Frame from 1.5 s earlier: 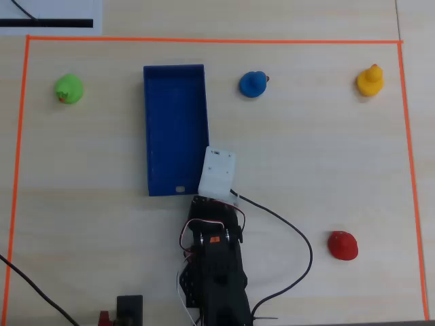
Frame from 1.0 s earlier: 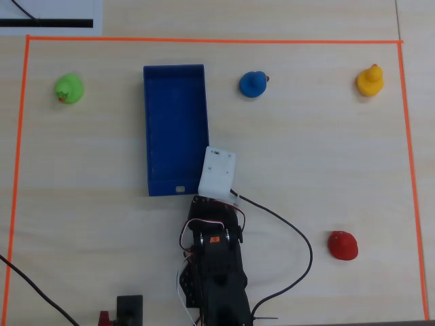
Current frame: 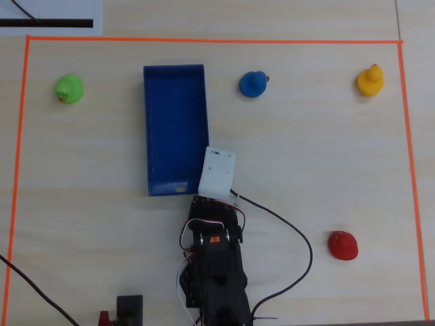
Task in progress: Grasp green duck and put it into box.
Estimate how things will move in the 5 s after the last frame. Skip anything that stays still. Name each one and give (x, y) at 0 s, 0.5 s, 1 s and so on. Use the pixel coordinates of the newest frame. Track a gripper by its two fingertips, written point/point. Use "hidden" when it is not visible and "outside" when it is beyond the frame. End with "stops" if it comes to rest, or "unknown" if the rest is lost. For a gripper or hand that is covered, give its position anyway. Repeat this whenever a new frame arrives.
gripper: (209, 201)/(209, 201) (210, 201)/(210, 201) (210, 201)/(210, 201) (205, 206)/(205, 206) (171, 188)/(171, 188) (123, 137)/(123, 137) (86, 115)/(80, 115) (117, 61)/(112, 61) (95, 102)/(88, 104) (112, 92)/(104, 95) (95, 98)/(82, 105)

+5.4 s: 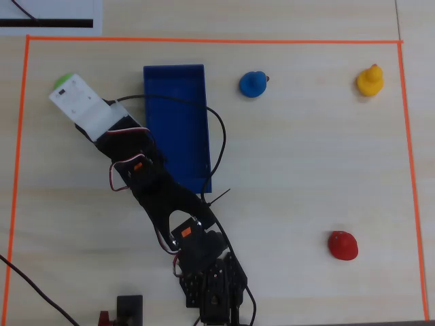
gripper: (94, 98)/(79, 111) (85, 85)/(63, 103) (63, 89)/(40, 108) (60, 73)/(38, 92) (66, 73)/(44, 91) (69, 76)/(52, 90) (70, 78)/(66, 81) (92, 41)/(87, 43) (162, 75)/(157, 77) (177, 111)/(166, 113) (183, 105)/(181, 105)

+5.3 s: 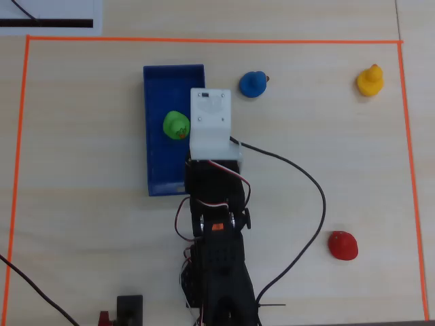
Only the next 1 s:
gripper: (206, 132)/(206, 132) (213, 186)/(213, 186) (214, 202)/(214, 202)

